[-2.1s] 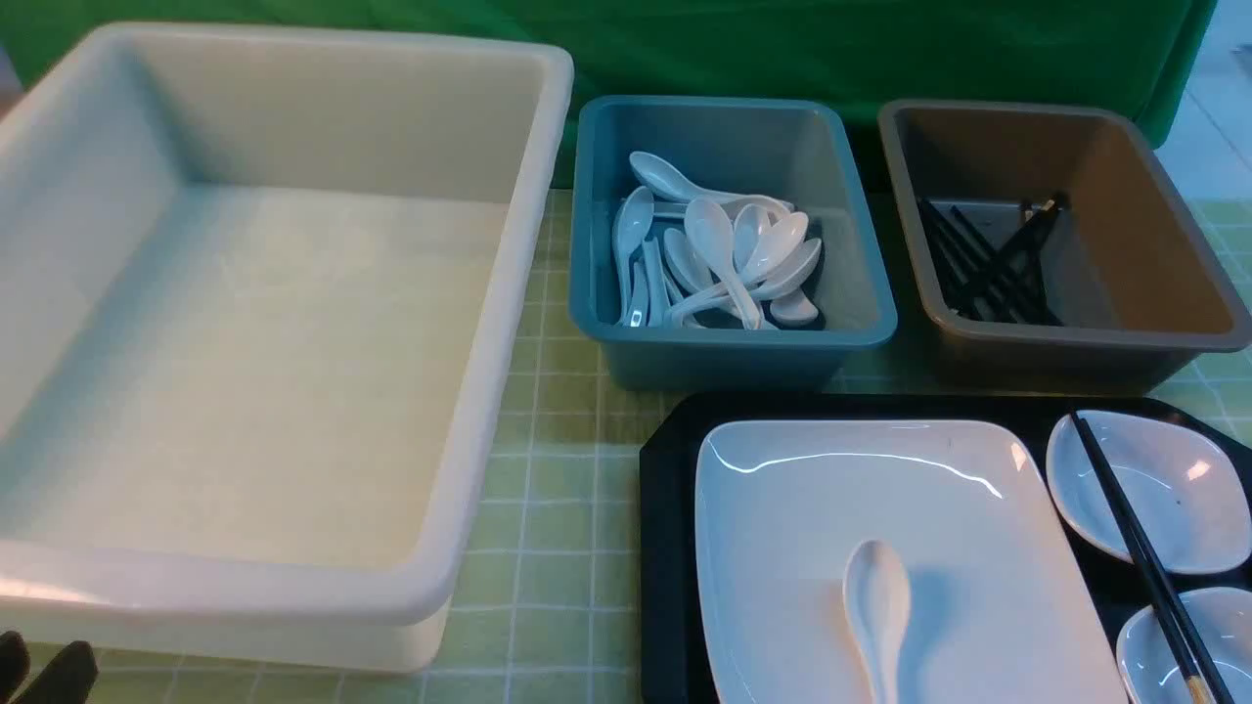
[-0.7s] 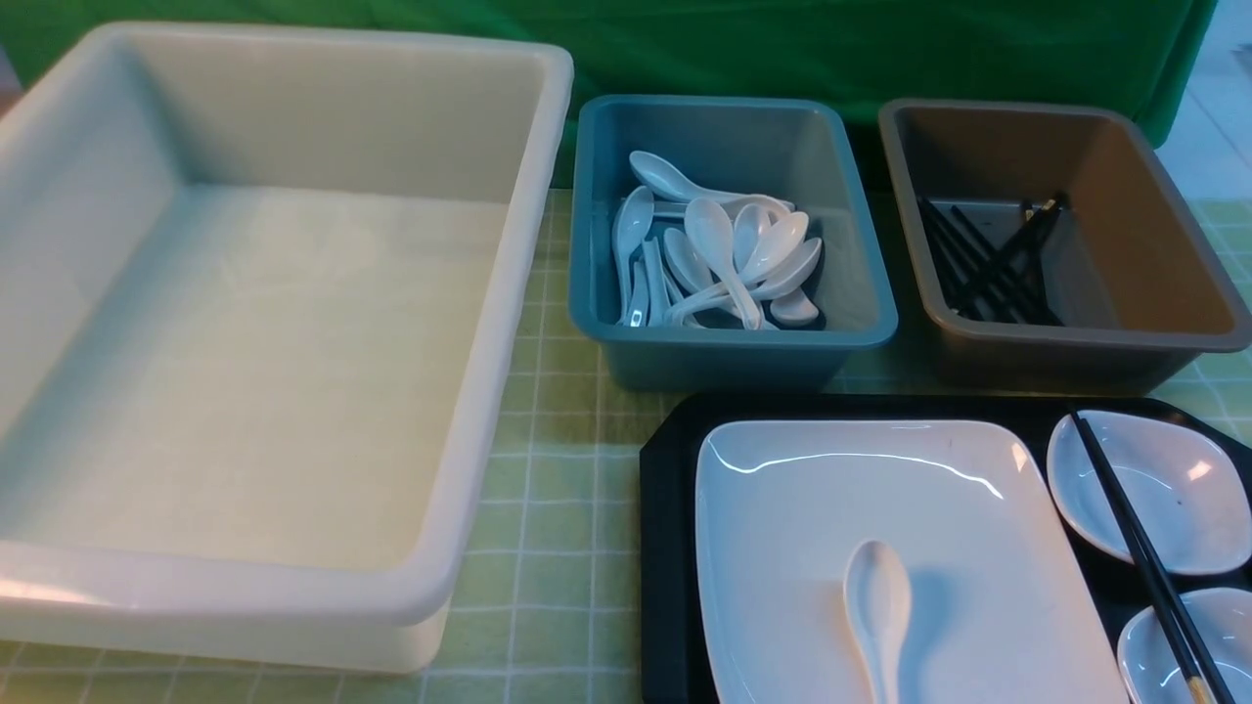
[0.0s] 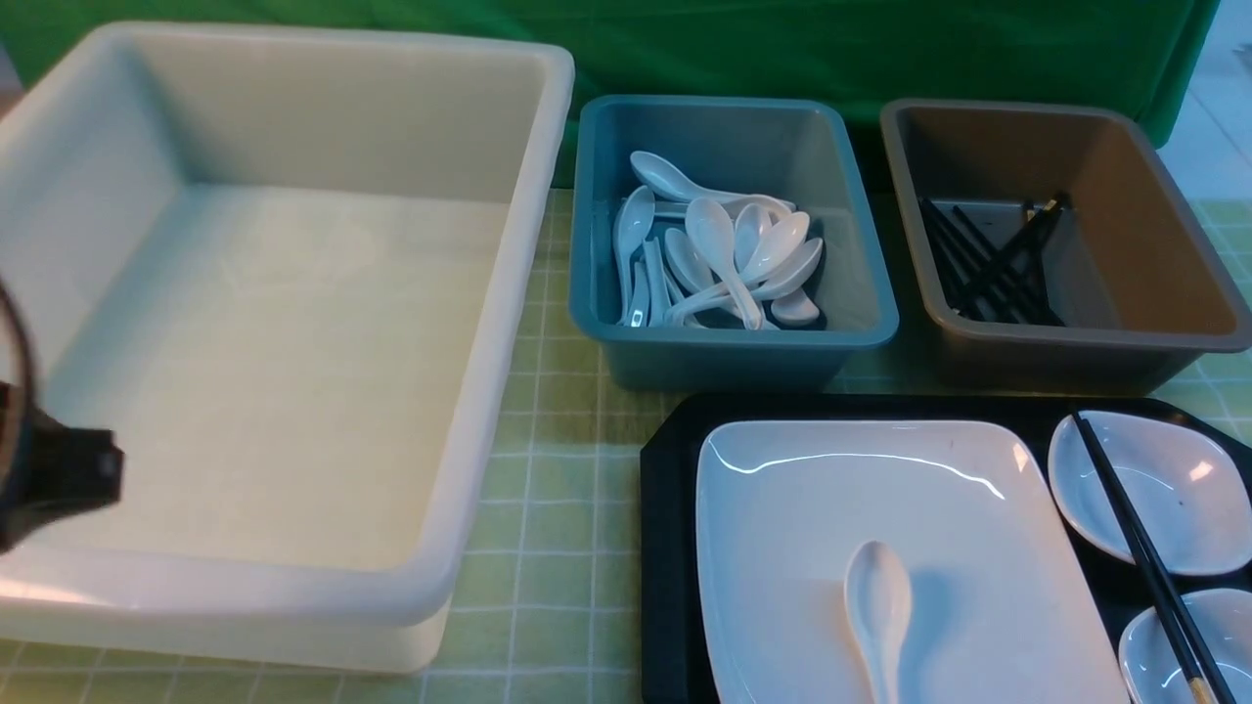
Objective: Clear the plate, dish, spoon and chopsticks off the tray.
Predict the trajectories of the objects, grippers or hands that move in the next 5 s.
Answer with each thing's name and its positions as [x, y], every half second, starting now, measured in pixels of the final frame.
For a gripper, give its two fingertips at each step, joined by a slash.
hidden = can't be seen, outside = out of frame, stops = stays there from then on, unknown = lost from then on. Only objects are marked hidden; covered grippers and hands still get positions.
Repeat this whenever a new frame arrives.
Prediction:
pair of black chopsticks: [1148, 567] [1148, 567] [1148, 567] [1148, 567] [1148, 567] [1149, 566] [1151, 562] [1172, 541] [1201, 514] hidden [1062, 203]
robot's left gripper: [102, 470]/[102, 470] [380, 614]/[381, 614] [423, 630]/[423, 630] [596, 559]/[597, 559] [873, 505]/[874, 505] [901, 483]/[901, 483] [902, 464]/[902, 464] [900, 464]/[900, 464] [916, 387]/[916, 387] [975, 95]/[976, 95] [857, 178]/[857, 178]
robot's right gripper: outside outside [1168, 669]/[1243, 659] [1177, 662]/[1247, 649] [1177, 663]/[1248, 650] [1175, 659]/[1246, 646] [1178, 669]/[1234, 658] [1199, 666]/[1216, 663] outside [1169, 104]/[1187, 102] [1055, 214]/[1089, 213]

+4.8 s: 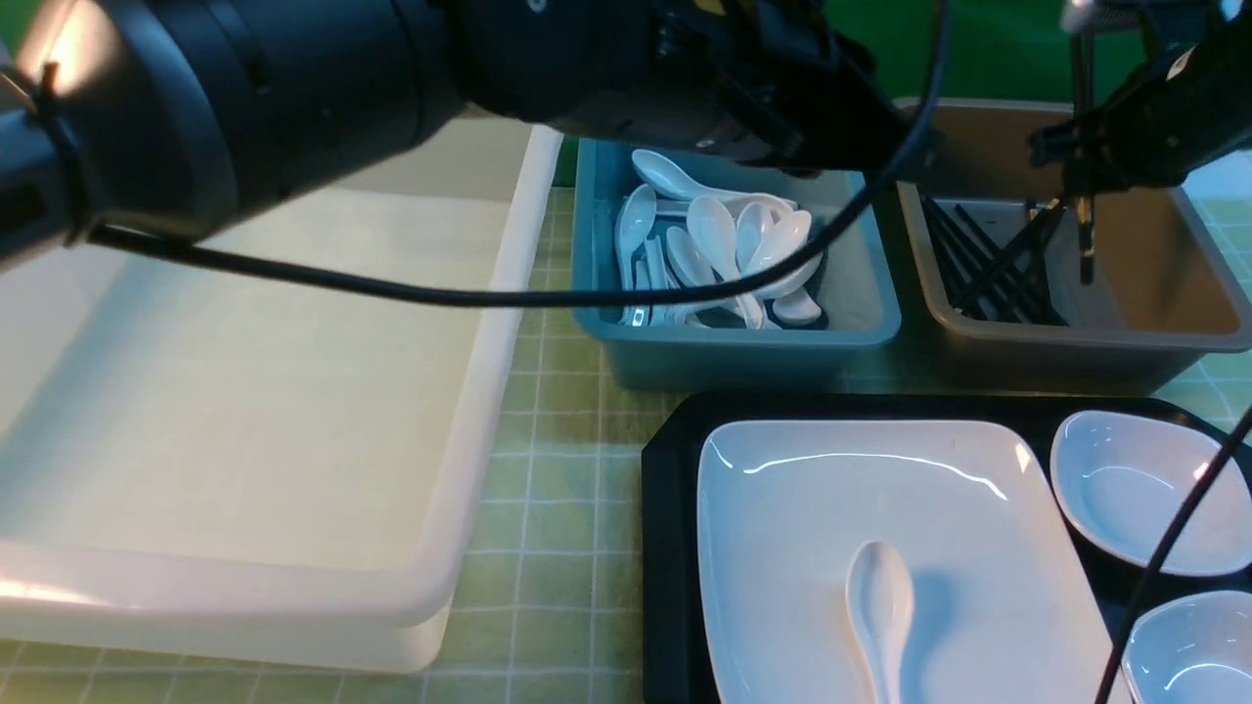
pair of black chopsticks: [1084, 156] [1029, 272] [1035, 264] stops
white soup spoon: [878, 626] [878, 626] hidden [929, 630] [870, 323] [788, 253] [704, 262] hidden hidden hidden hidden
small white dish: [1205, 661] [1205, 661] [1205, 661] [1205, 661] [1205, 661] [1205, 661] [1205, 661] [1205, 661] [1205, 661] [1205, 661] [1228, 413]
robot's left gripper: [880, 118]/[880, 118] [869, 403]/[870, 404] [875, 680]/outside outside [846, 397]/[858, 403] [705, 154]/[719, 157] [659, 183]/[703, 192] [774, 463]/[775, 463] [838, 500]/[839, 500] [825, 496]/[826, 496] [737, 294]/[738, 294]
robot's right gripper: [1071, 186]/[1087, 185] [1119, 207]/[1149, 205] outside outside [1245, 328]/[1246, 327] [1025, 133]/[1027, 132] [1099, 207]/[1101, 205] outside outside outside [1238, 439]/[1243, 437]

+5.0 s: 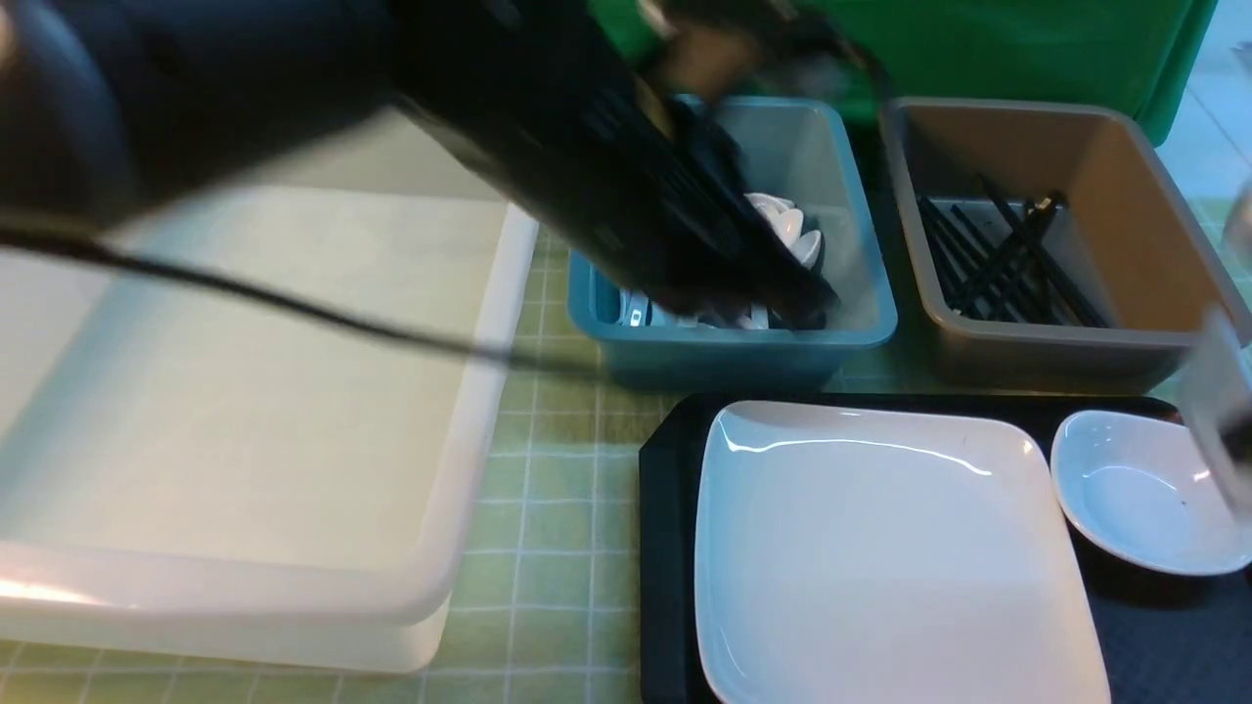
small white dish: [1228, 413] [577, 258] [330, 257] [352, 361] [366, 422] stops
small white dish: [1150, 491] [1150, 491] [1150, 491] [1150, 491] [1150, 491] [1150, 491] [1158, 494] [1194, 421] [673, 167] [368, 283] [343, 371]
robot's left gripper: [737, 294]/[738, 294] [29, 11]/[29, 10] [11, 107]/[12, 106] [25, 97]/[26, 97] [469, 200]/[470, 201] [878, 354]/[879, 355] [865, 423]/[865, 424] [855, 379]/[856, 380] [356, 43]/[357, 43] outside outside
robot's right gripper: [1238, 439]/[1243, 437] [508, 101]/[513, 99] [305, 384]/[311, 379] [301, 386]/[348, 357] [979, 174]/[984, 170] [1144, 556]/[1198, 503] [1115, 594]/[1157, 550] [1181, 487]/[1185, 484] [700, 105]/[705, 101] [271, 318]/[274, 314] [306, 421]/[362, 375]

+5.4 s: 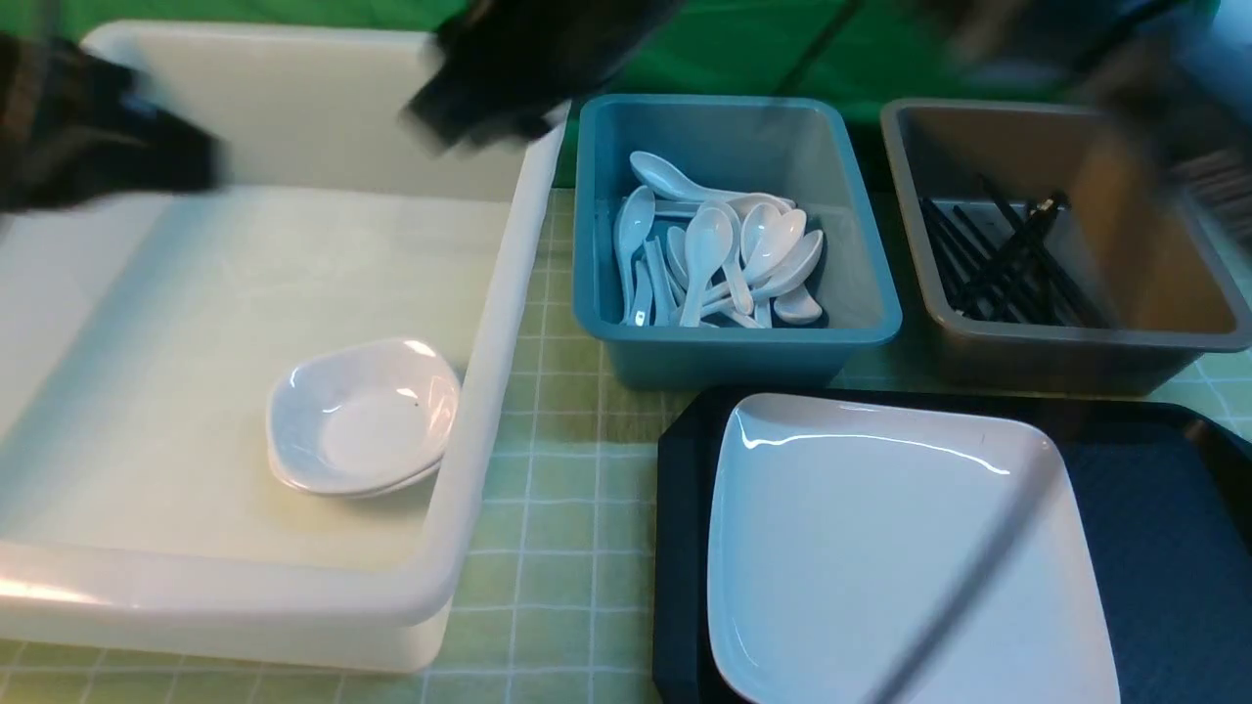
white square plate: [906, 557] [906, 557] [904, 558] [904, 559] [934, 533] [934, 239] [561, 56] [357, 90] [301, 140] [331, 162] [344, 187]
robot's left gripper: [233, 164]/[234, 164] [623, 415]/[624, 416] [731, 403]/[732, 404] [759, 406]/[760, 406] [661, 285]/[662, 285] [308, 109]/[309, 109] [28, 38]/[29, 38] [9, 32]/[10, 32] outside stops
robot's right gripper: [478, 118]/[511, 96] [1101, 388]/[1125, 387] [1032, 457]/[1092, 466] [988, 468]/[1019, 469] [1059, 364]/[1065, 363] [1130, 40]/[1135, 40] outside outside outside [435, 39]/[439, 38] [436, 56]/[440, 55]

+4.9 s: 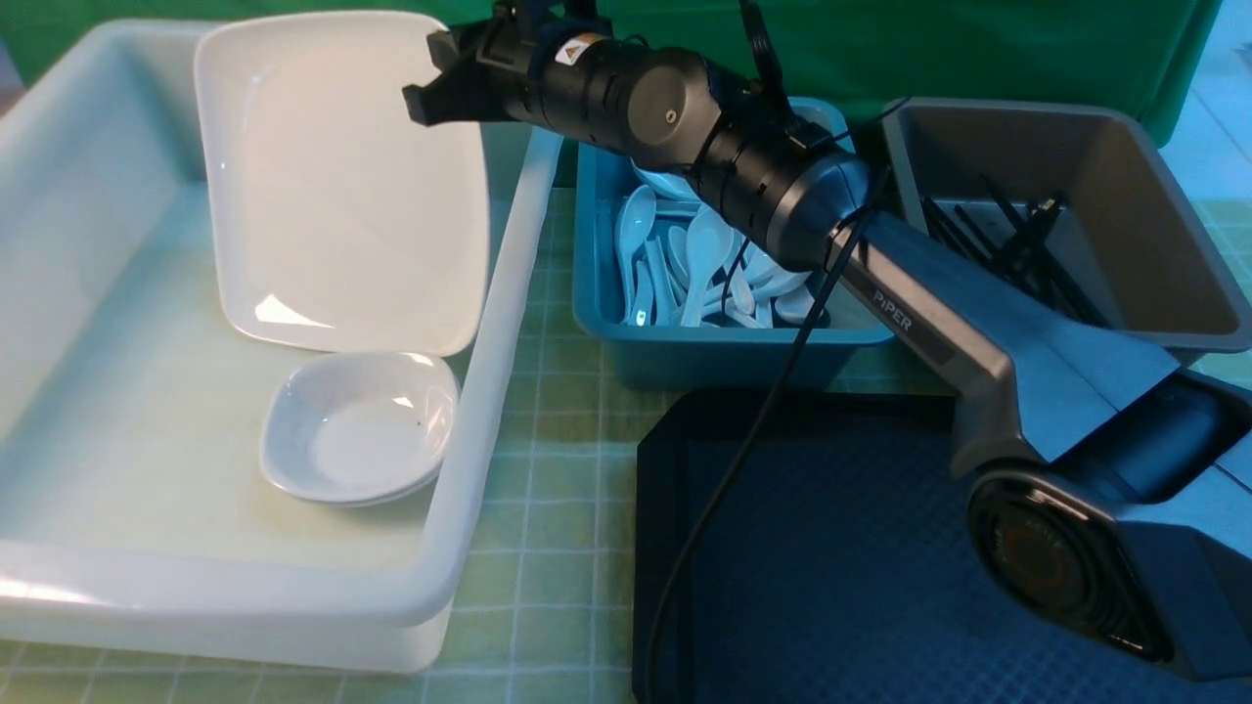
small white dish: [360, 434] [358, 436] [352, 450] [346, 465] stops
small white dish: [358, 426] [356, 428] [350, 442] [344, 455] stops
white square plate: [344, 184] [344, 199] [342, 237] [339, 274] stops
robot's left gripper: outside outside [12, 47]/[13, 46] [213, 57]/[214, 57] [278, 45]/[279, 45] [171, 504]/[172, 505] [165, 571]/[166, 572] [123, 544]/[124, 544] [36, 614]/[37, 614] [50, 640]/[51, 640] [49, 639]/[51, 640]
robot's right gripper: [437, 50]/[441, 49] [427, 69]/[455, 58] [458, 70]/[498, 48] outside outside stops

